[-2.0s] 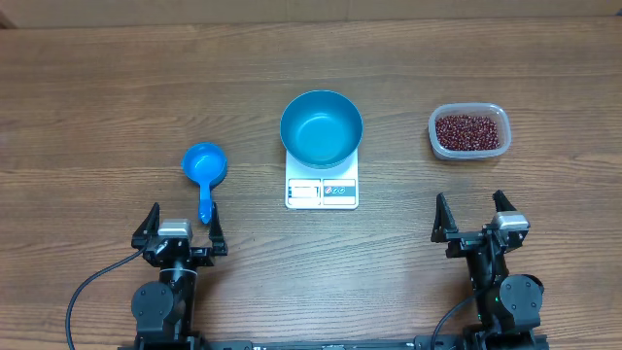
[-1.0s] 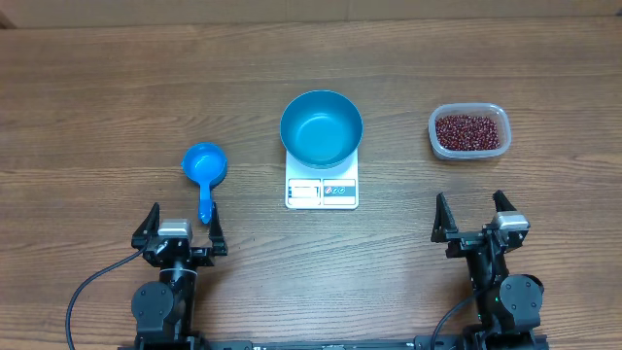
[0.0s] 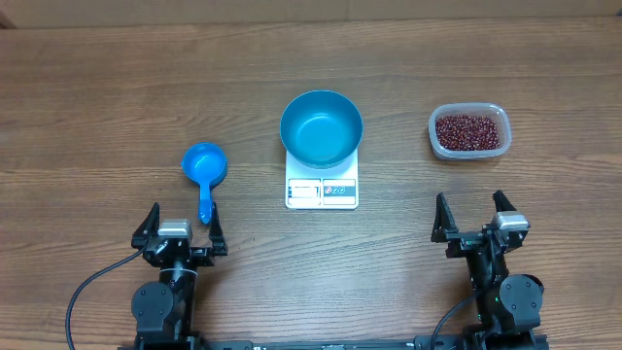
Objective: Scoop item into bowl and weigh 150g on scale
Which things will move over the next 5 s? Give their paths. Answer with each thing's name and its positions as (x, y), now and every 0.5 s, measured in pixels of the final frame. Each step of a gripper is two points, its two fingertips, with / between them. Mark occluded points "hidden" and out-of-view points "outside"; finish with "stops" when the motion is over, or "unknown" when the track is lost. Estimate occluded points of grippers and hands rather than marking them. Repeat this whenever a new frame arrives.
robot's left gripper: (159, 205)/(213, 205) (159, 205)/(213, 205) (159, 205)/(213, 205) (159, 205)/(213, 205) (159, 205)/(213, 205) (159, 205)/(213, 205) (159, 205)/(213, 205) (159, 205)/(213, 205) (159, 208)/(212, 206) (148, 212)/(204, 209) (140, 185)/(198, 182)

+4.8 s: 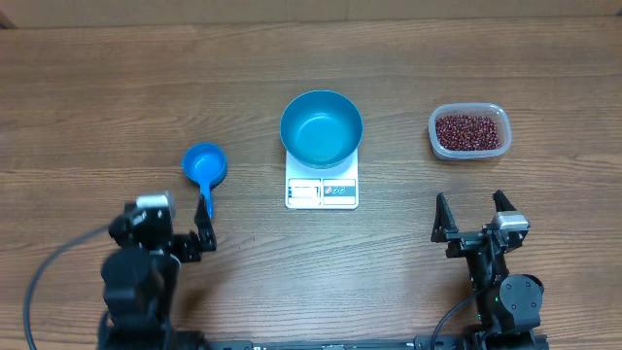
robot's left gripper: (143, 199)/(201, 196) (140, 161)/(198, 158) (144, 160)/(195, 156) (150, 165)/(197, 164) (160, 170)/(203, 168) (160, 162)/(202, 161) (156, 162)/(200, 161) (158, 159)/(201, 157) (159, 156)/(202, 155) (157, 161)/(200, 160) (158, 166)/(201, 165)

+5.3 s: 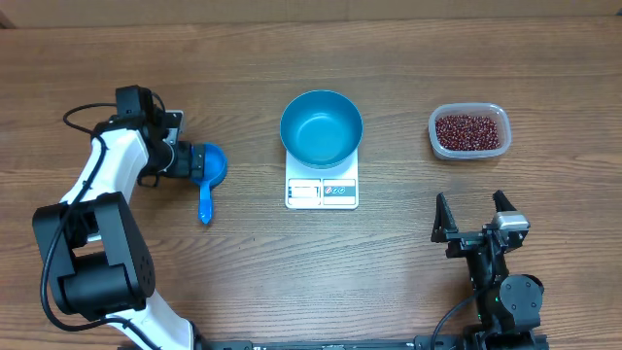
blue measuring scoop: (204, 175) (204, 175) (205, 176) (201, 176) (198, 177) (196, 179) (195, 179) (196, 179) (194, 175) (180, 151) (181, 159)
robot's left gripper: (160, 168)/(203, 168) (161, 170)/(203, 170) (164, 175)/(205, 174) (163, 174)/(202, 173) (172, 174)/(192, 174) (181, 173)/(186, 173) (184, 172)/(184, 172) (184, 173)/(184, 173) (181, 172)/(181, 172) (160, 144)/(160, 144) (161, 167)/(161, 166)

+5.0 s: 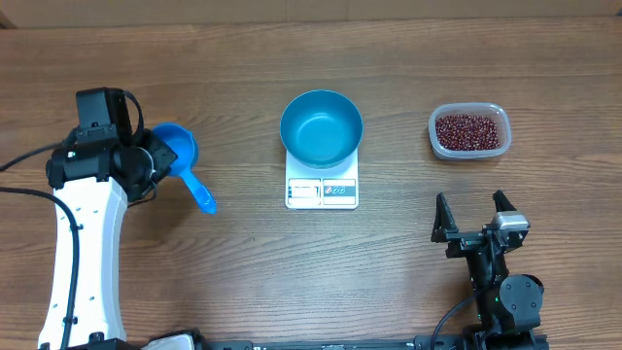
blue measuring scoop: (181, 159) (219, 158) (258, 160) (275, 164) (277, 164) (277, 162) (277, 161) (276, 159) (276, 157) (283, 155) (301, 155)
robot's left gripper: (161, 167)/(161, 166) (202, 162)/(202, 162) (241, 172)/(241, 172) (260, 178)/(260, 178) (259, 178)/(260, 178) (260, 177)/(260, 177) (260, 177)/(260, 176) (261, 178)/(261, 177) (266, 180)/(266, 179) (272, 178)/(272, 178) (290, 176)/(290, 175)
robot's right gripper: (443, 196)/(496, 193) (443, 196)/(496, 193) (443, 196)/(496, 193) (443, 196)/(496, 193) (446, 192)/(500, 189) (467, 193)/(520, 194) (448, 161)/(496, 162) (389, 144)/(412, 144) (362, 134)/(376, 149) (327, 150)/(345, 161) (326, 150)/(342, 159)

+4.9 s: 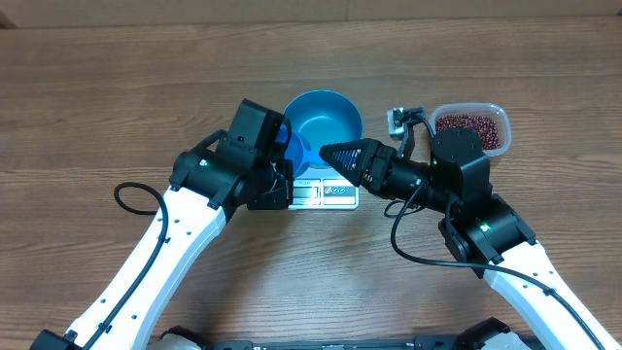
blue measuring scoop: (299, 155) (306, 155) (312, 156) (314, 155) (316, 155) (318, 155) (318, 155) (317, 157) (318, 156) (324, 147) (342, 141)
robot's left gripper: (289, 177)/(289, 176) (298, 178)/(298, 178) (302, 179)/(302, 178) (307, 179)/(307, 178) (308, 178)/(308, 177) (309, 177)/(309, 176) (309, 179)/(309, 174) (309, 199)/(309, 153) (310, 200)/(310, 147) (307, 197)/(309, 143) (279, 183)/(285, 128)
robot's right gripper: (324, 152)/(341, 160) (328, 149)/(342, 155) (331, 151)/(337, 154) (333, 152)/(335, 153) (334, 152)/(335, 152) (335, 151)/(335, 151) (335, 151)/(335, 151) (335, 153)/(335, 153) (335, 153)/(335, 153) (342, 147)/(342, 147) (366, 135)/(366, 135)

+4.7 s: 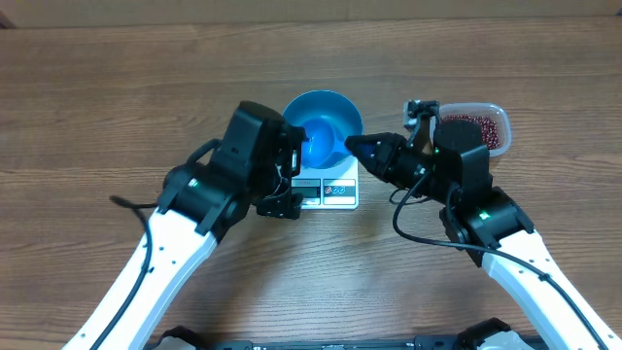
blue measuring scoop: (327, 144) (352, 139) (377, 135) (393, 132) hidden (537, 105) hidden hidden hidden hidden hidden
robot's left gripper: (301, 192)/(303, 139) (262, 175)/(279, 124) (247, 157)/(290, 126) (244, 155)/(291, 130) stops
robot's right gripper: (350, 141)/(350, 141) (375, 137)/(375, 137) (387, 142)/(387, 142) (435, 132)/(435, 133) (484, 121)/(484, 121) (522, 117)/(522, 117) (551, 112)/(551, 112) (534, 115)/(534, 115) (523, 104)/(523, 104) (508, 102)/(508, 102) (499, 101)/(499, 101)

